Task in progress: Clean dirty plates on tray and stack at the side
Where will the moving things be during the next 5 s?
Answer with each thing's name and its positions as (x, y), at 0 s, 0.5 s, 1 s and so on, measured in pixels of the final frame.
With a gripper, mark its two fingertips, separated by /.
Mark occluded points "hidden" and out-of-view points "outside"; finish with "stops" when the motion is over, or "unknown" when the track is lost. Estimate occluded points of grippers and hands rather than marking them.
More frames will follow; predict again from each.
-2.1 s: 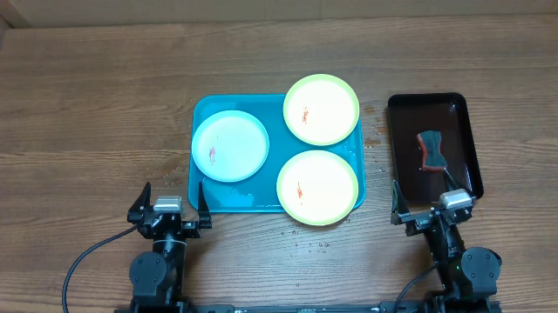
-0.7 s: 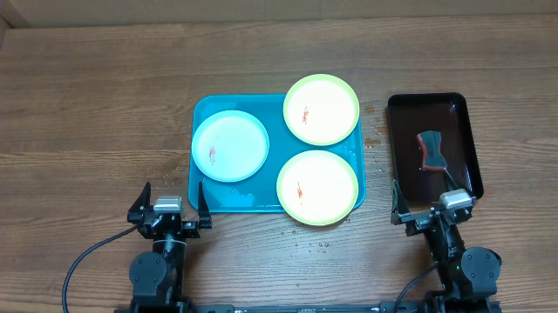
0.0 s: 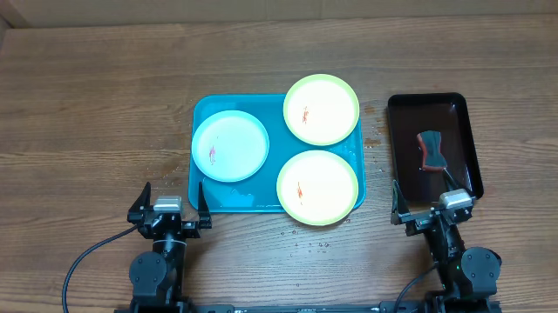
robot's left gripper: (151, 184)/(199, 183) (158, 183)/(205, 185) (157, 182)/(205, 185) (153, 171)/(202, 174) (151, 157)/(201, 161) (160, 141)/(209, 148) (176, 121)/(222, 128) (213, 127)/(242, 127) (242, 151)/(263, 149) (242, 156)/(263, 154) (249, 146)/(270, 146)
robot's right gripper: (393, 187)/(441, 171) (393, 187)/(441, 171) (392, 190)/(439, 173) (398, 190)/(448, 173) (403, 182)/(456, 162) (406, 158)/(457, 137) (402, 146)/(450, 130) (396, 146)/(440, 133) (396, 146)/(435, 135) stops

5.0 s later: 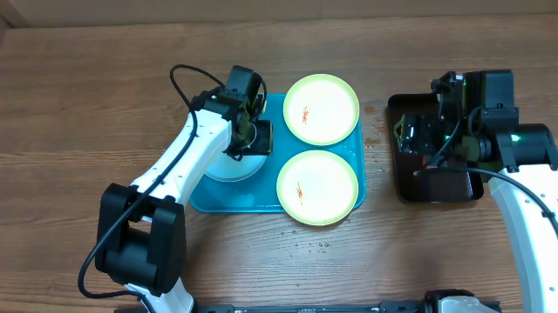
light blue plate: (230, 146) (230, 146) (230, 146) (230, 146) (229, 146) (226, 142) (223, 135) (230, 133) (244, 134) (244, 155) (244, 155)
robot's left gripper: (249, 146)/(270, 146) (251, 150)/(272, 149) (251, 148)/(272, 148) (256, 139)/(272, 144) (263, 156)/(265, 156) (260, 159)/(260, 159) (259, 135)/(259, 136) (255, 145)/(255, 145) (258, 162)/(258, 163) (243, 165)/(251, 175) (221, 132)/(245, 132)

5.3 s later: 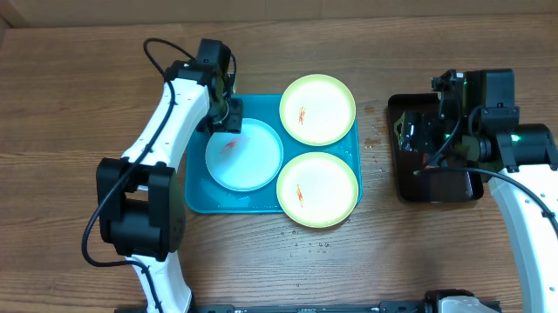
light blue plate: (244, 155) (244, 155) (242, 152) (235, 142) (232, 137) (232, 136) (227, 130) stops
robot's left gripper: (216, 126)/(235, 127) (213, 124)/(227, 129) (215, 138)/(224, 143) (213, 112)/(223, 118) (246, 142)/(257, 148) (236, 178)/(249, 174) (216, 173)/(227, 169) (239, 148)/(247, 148) (258, 137)/(269, 139) (254, 133)/(263, 135) (215, 118)/(228, 121)
robot's right gripper: (396, 144)/(435, 133) (397, 144)/(435, 133) (397, 144)/(435, 134) (396, 145)/(435, 134) (397, 145)/(435, 134) (396, 145)/(435, 134) (397, 145)/(435, 134) (402, 142)/(438, 138) (413, 138)/(447, 138) stops

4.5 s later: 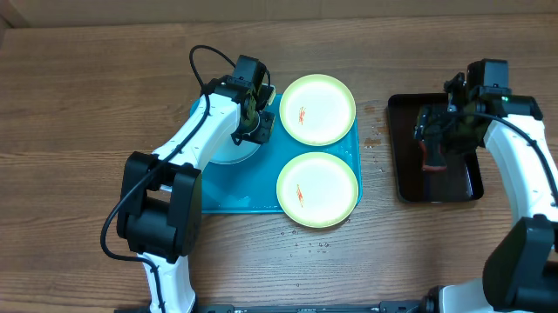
light blue plate: (227, 130) (227, 130) (227, 130) (227, 130) (227, 130) (227, 130) (227, 130) (227, 130) (231, 139) (246, 145) (250, 147)
robot's left gripper: (254, 133)/(263, 135) (215, 118)/(228, 121) (195, 107)/(205, 112) (200, 112)/(206, 116) (198, 116)/(205, 120) (196, 108)/(202, 112) (190, 106)/(196, 111) (198, 110)/(204, 115) (202, 124)/(202, 124) (215, 141)/(215, 141) (216, 145)/(216, 145)
robot's right gripper: (413, 141)/(445, 139) (413, 141)/(446, 139) (411, 141)/(444, 139) (411, 141)/(444, 139) (411, 141)/(444, 139) (411, 141)/(444, 139) (411, 141)/(444, 140) (411, 142)/(444, 140) (411, 143)/(444, 141) (417, 144)/(449, 143) (419, 154)/(441, 149)

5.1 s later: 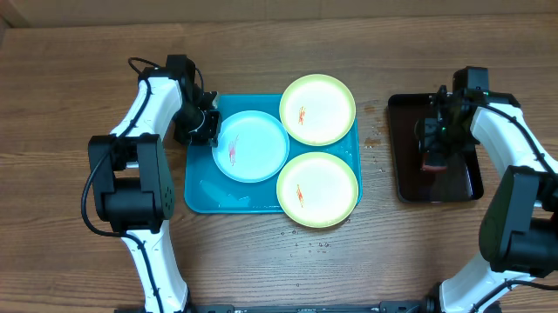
red and green sponge: (432, 150) (432, 150) (428, 154) (392, 96) (276, 112) (262, 122) (247, 131) (232, 141) (231, 148) (231, 156) (230, 163)
robot's right gripper: (421, 152)/(442, 147) (424, 155)/(439, 151) (428, 157)/(429, 157) (389, 103)/(389, 103) (280, 119)/(280, 119) (251, 151)/(251, 151) (236, 155)/(236, 155) (236, 141)/(236, 141) (240, 142)/(240, 142) (239, 163)/(239, 163) (235, 166)/(235, 166)

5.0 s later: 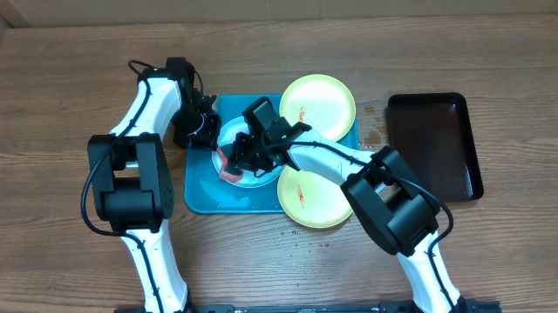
light blue plate: (250, 151) (251, 150) (251, 149) (251, 148) (247, 141) (236, 123) (220, 116) (213, 122) (210, 117) (207, 117) (209, 134)
red and green sponge: (230, 163) (248, 156) (265, 148) (291, 135) (316, 121) (321, 120) (327, 118) (332, 117) (335, 122) stops
robot's left gripper: (216, 149)/(216, 149) (216, 147)/(216, 147) (216, 148)/(217, 148) (212, 147)/(221, 146) (223, 145)/(223, 145) (208, 134)/(208, 134) (179, 113)/(179, 113) (183, 114)/(183, 114) (185, 115)/(186, 115) (183, 117)/(183, 117) (171, 130)/(171, 130)
robot's right gripper: (235, 166)/(235, 166) (245, 138)/(245, 138) (271, 138)/(271, 138) (291, 127)/(291, 127) (330, 123)/(330, 123) (330, 124)/(330, 124) (336, 121)/(336, 121) (340, 120)/(340, 120) (342, 125)/(342, 125) stops

